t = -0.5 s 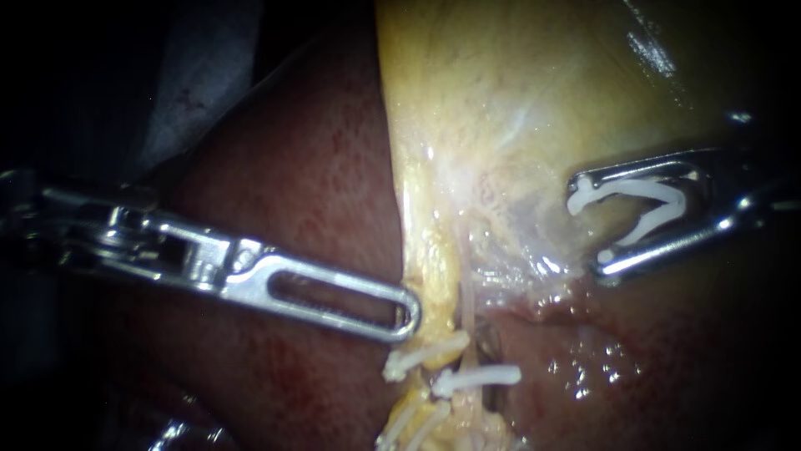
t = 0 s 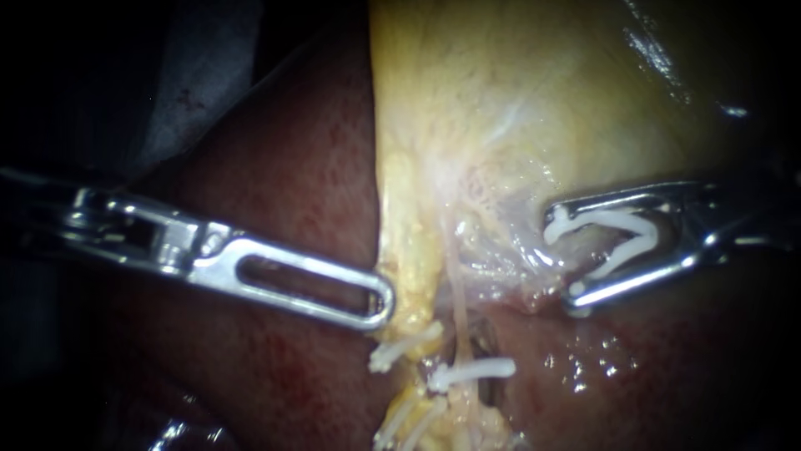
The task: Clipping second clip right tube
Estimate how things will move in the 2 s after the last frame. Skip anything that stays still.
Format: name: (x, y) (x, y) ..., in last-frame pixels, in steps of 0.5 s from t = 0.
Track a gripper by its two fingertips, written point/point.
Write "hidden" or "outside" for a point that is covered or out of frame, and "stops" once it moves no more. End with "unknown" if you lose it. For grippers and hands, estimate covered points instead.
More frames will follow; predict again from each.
white surgical clip: (603, 247) (551, 302) (503, 338) (474, 337) (459, 332)
yellow gallbladder with tubes: (537, 150) (523, 148) stops
left gripper: (393, 306)/(388, 298) (353, 278)/(348, 276) stops
right gripper: (547, 213)/(568, 306) (501, 268)/(511, 351) (455, 309)/(460, 384) (425, 315)/(428, 369) (411, 314)/(412, 350)

